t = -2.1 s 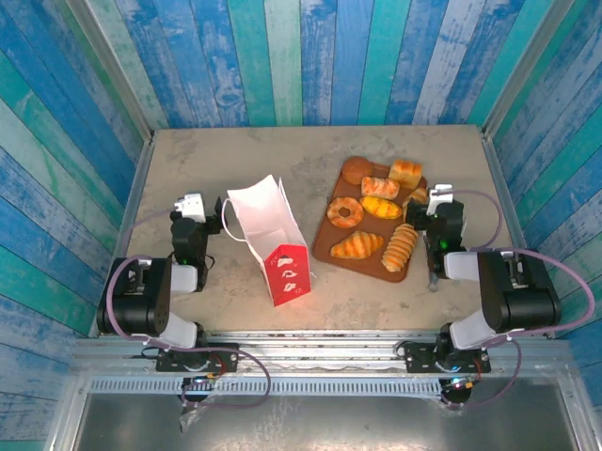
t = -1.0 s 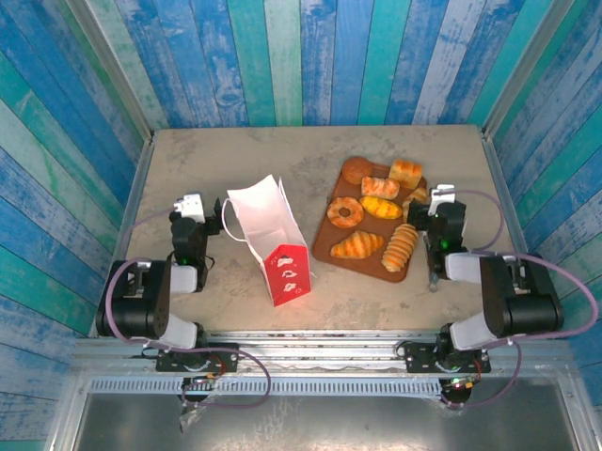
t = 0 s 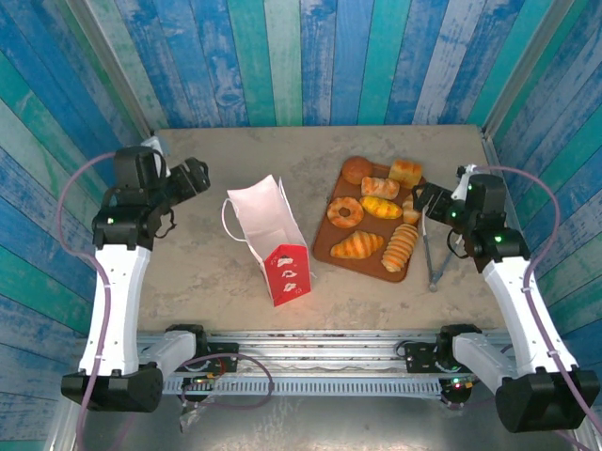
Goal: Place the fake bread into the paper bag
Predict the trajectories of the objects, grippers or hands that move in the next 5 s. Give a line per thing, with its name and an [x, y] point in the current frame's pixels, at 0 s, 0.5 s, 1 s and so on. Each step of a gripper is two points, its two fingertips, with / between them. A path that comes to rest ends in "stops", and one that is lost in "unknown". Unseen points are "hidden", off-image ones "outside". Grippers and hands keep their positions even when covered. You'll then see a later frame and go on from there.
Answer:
red and white paper bag: [271, 240] [271, 240] [271, 240] [270, 240] [267, 241] [258, 236] [251, 208] [256, 186] [262, 174] stops
robot's left gripper: [174, 181]/[205, 166] [206, 202]/[231, 190] [219, 203]/[237, 195] [225, 198]/[229, 196] [225, 198]/[232, 195] [227, 191]/[228, 191] [231, 146]/[231, 146] [241, 124]/[242, 124] [229, 111]/[246, 102] [167, 134]/[202, 124] [171, 190]/[203, 178]
robot's right gripper: [415, 189]/[445, 200] [413, 194]/[442, 207] [413, 198]/[443, 212] [415, 201]/[445, 214] [417, 201]/[447, 215] [417, 201]/[447, 215] [417, 206]/[450, 217] [422, 216]/[457, 225] [433, 220]/[471, 230] [430, 229]/[467, 239] [425, 257]/[458, 272]

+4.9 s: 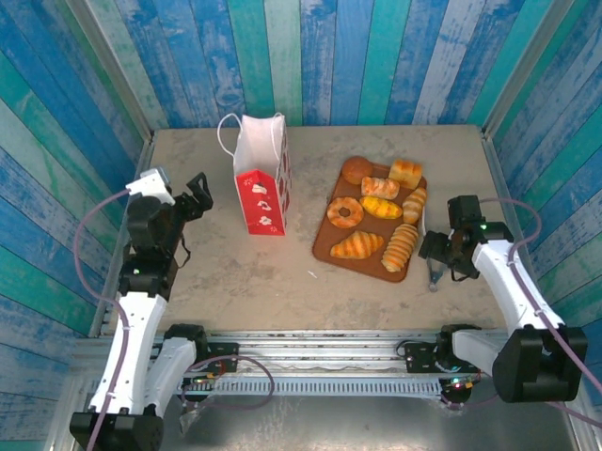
white-tipped metal tongs: [441, 246] [441, 246] [442, 245] [442, 245] [448, 238] [457, 214] [451, 206] [444, 201] [435, 198] [428, 209] [424, 210]
robot's left gripper: [170, 186]/[202, 174] [172, 187]/[203, 175] [174, 186]/[205, 173] [175, 183]/[206, 171] [174, 182]/[205, 170] [168, 161]/[200, 148] [217, 167]/[242, 157] [242, 172]/[262, 163] [239, 174]/[262, 165] [205, 164]/[235, 156] [201, 163]/[232, 155]
robot's right gripper: [426, 252]/[460, 267] [421, 259]/[453, 273] [424, 253]/[451, 267] [426, 253]/[445, 263] [435, 246]/[452, 254] [447, 214]/[467, 223] [438, 206]/[457, 214] [429, 212]/[449, 218] [425, 209]/[446, 214] [419, 220]/[438, 224] [415, 223]/[434, 226]

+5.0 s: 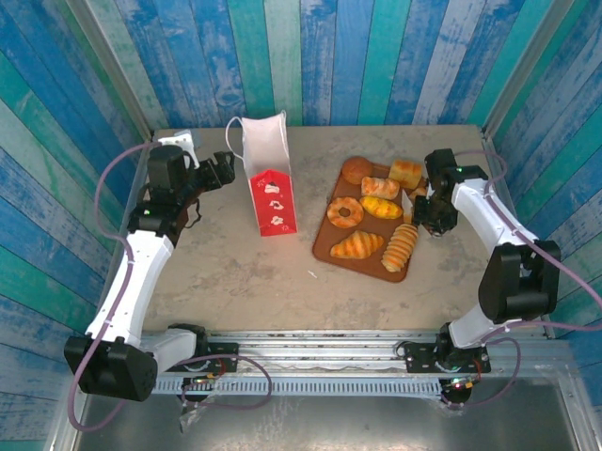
white-tipped metal tongs: [424, 210] [422, 211] [423, 195] [426, 174] [415, 127] [330, 113] [277, 129] [281, 154] [281, 160] [278, 165] [277, 166]
striped oblong bread roll: [414, 206] [414, 203] [414, 178] [415, 147] [401, 87] [299, 71] [246, 96] [257, 129] [258, 140] [255, 146] [254, 148]
robot's left gripper: [201, 163]/[232, 155] [199, 164]/[230, 156] [191, 158]/[223, 149] [182, 135]/[211, 124] [220, 134]/[237, 126] [229, 131]/[231, 131] [224, 142]/[224, 142] [213, 144]/[214, 144] stops
robot's right gripper: [415, 223]/[434, 226] [416, 223]/[429, 225] [421, 218]/[433, 220] [430, 203]/[441, 206] [406, 145]/[416, 146] [326, 131]/[335, 129] [277, 148]/[286, 145] [284, 170]/[293, 167] [282, 178]/[290, 175] [279, 182]/[287, 179] [277, 183]/[289, 178]

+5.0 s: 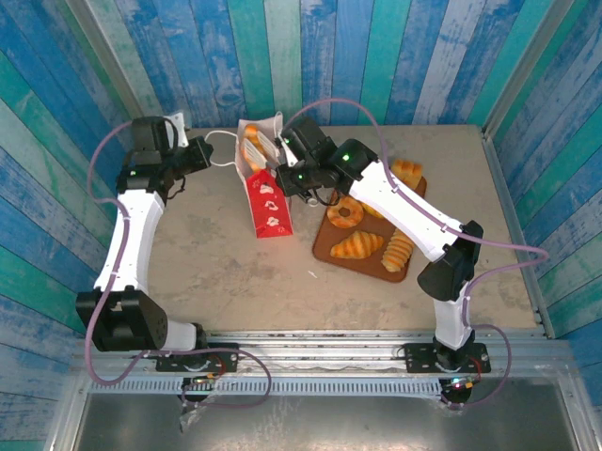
white-tipped metal tongs: [277, 166] [276, 166] [279, 162] [303, 150] [370, 150] [400, 196] [385, 216] [378, 222] [375, 219] [373, 215] [370, 220]
robot's left gripper: [211, 148]/[212, 148] [210, 148]/[211, 147] [210, 147]/[211, 147] [209, 148]/[219, 145] [190, 144]/[220, 138] [186, 178]/[217, 172] [189, 197]/[218, 189] stops
robot's right gripper: [277, 183]/[289, 178] [275, 183]/[292, 177] [277, 179]/[293, 173] [281, 159]/[297, 153] [355, 156]/[372, 154] [391, 209]/[407, 211] [375, 229]/[389, 230] [367, 235]/[381, 238] [363, 230]/[376, 234] [362, 225]/[375, 229] [361, 231]/[375, 235]

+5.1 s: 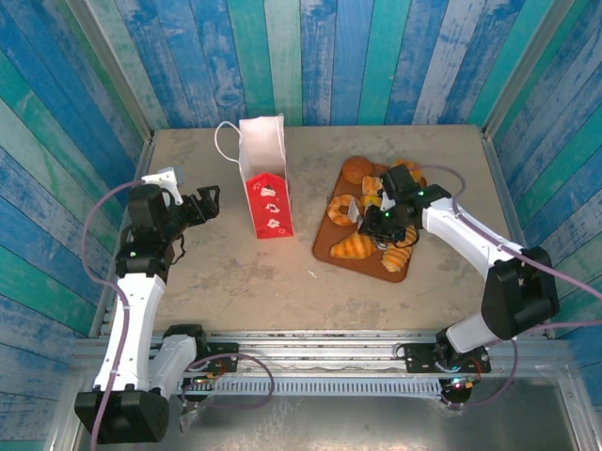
white-tipped metal tongs: [370, 222] [369, 222] [376, 210] [382, 175] [341, 142] [296, 137] [276, 145] [282, 157] [293, 164] [297, 166] [300, 169]
ring-shaped bread: [345, 210] [347, 208] [353, 189] [355, 137] [304, 94] [255, 90] [237, 106] [246, 125] [260, 133] [268, 137] [272, 141]
robot's left gripper: [188, 196]/[218, 188] [188, 196]/[217, 188] [177, 180]/[208, 171] [190, 149]/[218, 139] [209, 139]/[227, 134] [215, 140]/[221, 138] [217, 148]/[217, 147] [208, 150]/[209, 150] [203, 149]/[204, 149] stops
robot's right gripper: [360, 231]/[373, 236] [361, 234]/[368, 237] [369, 223]/[374, 225] [377, 190]/[383, 191] [340, 155]/[346, 154] [286, 153]/[292, 151] [272, 162]/[278, 161] [280, 175]/[286, 174] [296, 179]/[302, 178] stops

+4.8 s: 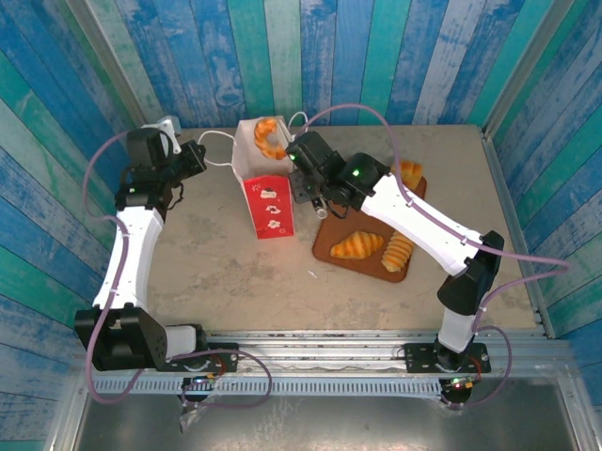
white-tipped metal tongs: [300, 168] [300, 169] [297, 171] [293, 165] [332, 173] [372, 180] [398, 195] [405, 204] [401, 202] [396, 204] [394, 205]
ring-shaped bread: [273, 139] [271, 144] [264, 179] stops
robot's left gripper: [203, 148]/[203, 148] [203, 148]/[204, 148] [204, 148]/[204, 148] [207, 149]/[208, 148] [203, 146]/[216, 140] [174, 152]/[207, 144] [186, 199]/[215, 191] [185, 198]/[215, 192] [184, 197]/[214, 190] stops
robot's right gripper: [300, 180]/[306, 178] [297, 182]/[307, 179] [294, 184]/[307, 179] [289, 179]/[300, 175] [299, 157]/[311, 153] [362, 176]/[374, 175] [398, 218]/[408, 218] [405, 223]/[415, 219] [404, 219]/[416, 212] [399, 220]/[413, 211] [397, 222]/[411, 212]

